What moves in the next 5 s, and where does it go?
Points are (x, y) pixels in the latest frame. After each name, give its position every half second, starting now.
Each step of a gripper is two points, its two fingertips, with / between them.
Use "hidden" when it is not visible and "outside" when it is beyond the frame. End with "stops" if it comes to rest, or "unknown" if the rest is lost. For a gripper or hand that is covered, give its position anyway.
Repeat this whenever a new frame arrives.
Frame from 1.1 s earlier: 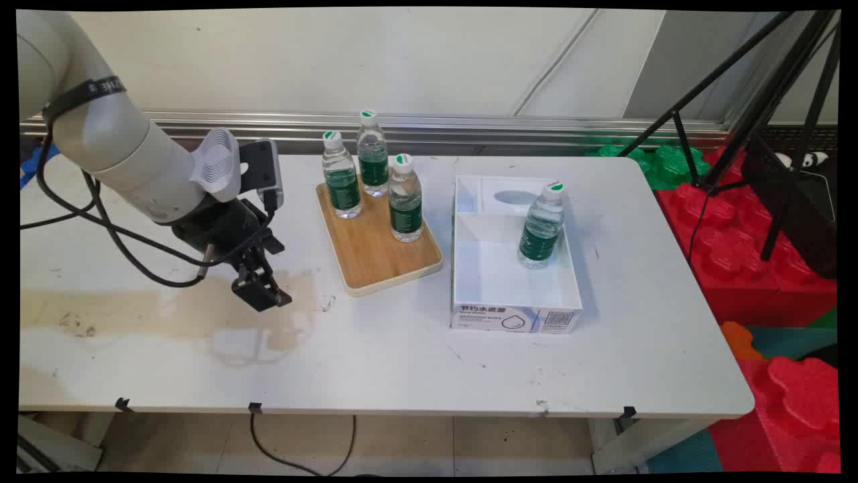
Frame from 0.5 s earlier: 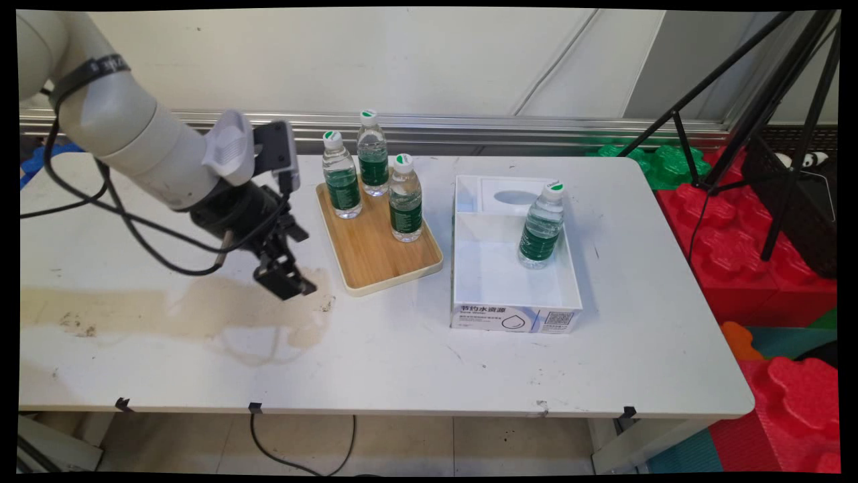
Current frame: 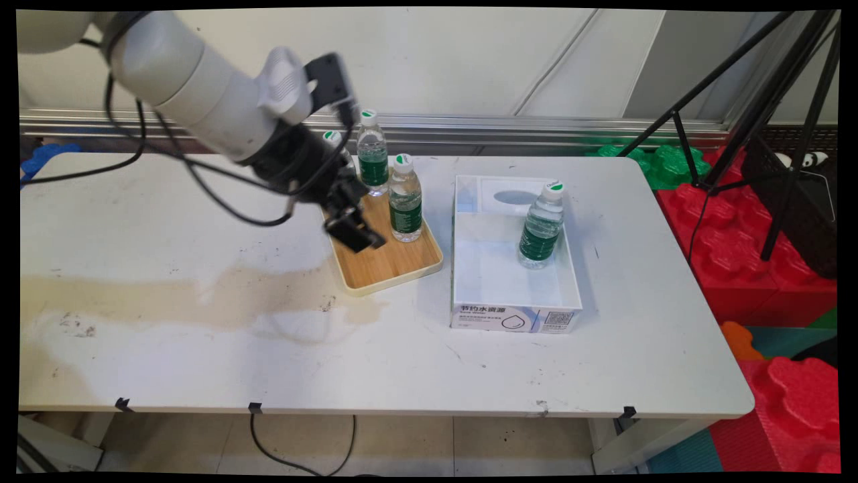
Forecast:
green-labelled water bottle: (542, 228) (542, 228) (542, 228) (542, 228) (542, 228) (545, 230) (547, 227) (542, 205) (524, 173) (480, 162) (425, 167)
black robot gripper: (379, 244)/(365, 193) (442, 217)/(420, 167) (495, 217)/(468, 170) (527, 224)/(501, 180) (560, 230)/(535, 189) (570, 237)/(548, 200) (573, 236)/(553, 206) (568, 216)/(548, 185) (550, 183)/(529, 154) (502, 167)/(485, 140) (446, 171)/(432, 143)

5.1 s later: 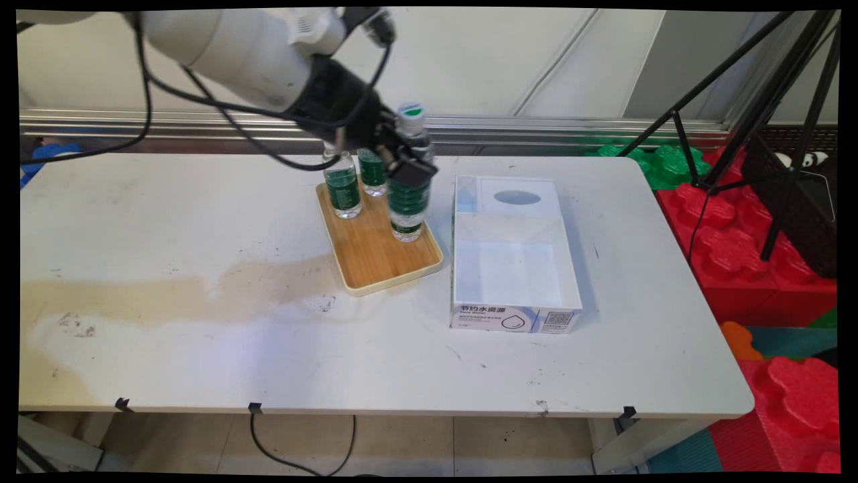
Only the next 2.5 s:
green-labelled water bottle: (409, 170) (372, 189) (365, 200) (369, 211) (377, 222) (385, 234)
black robot gripper: (430, 174)/(417, 146) (393, 192)/(382, 164) (385, 204)/(376, 177) (388, 215)/(380, 188) (394, 227)/(386, 200) (400, 239)/(392, 212)

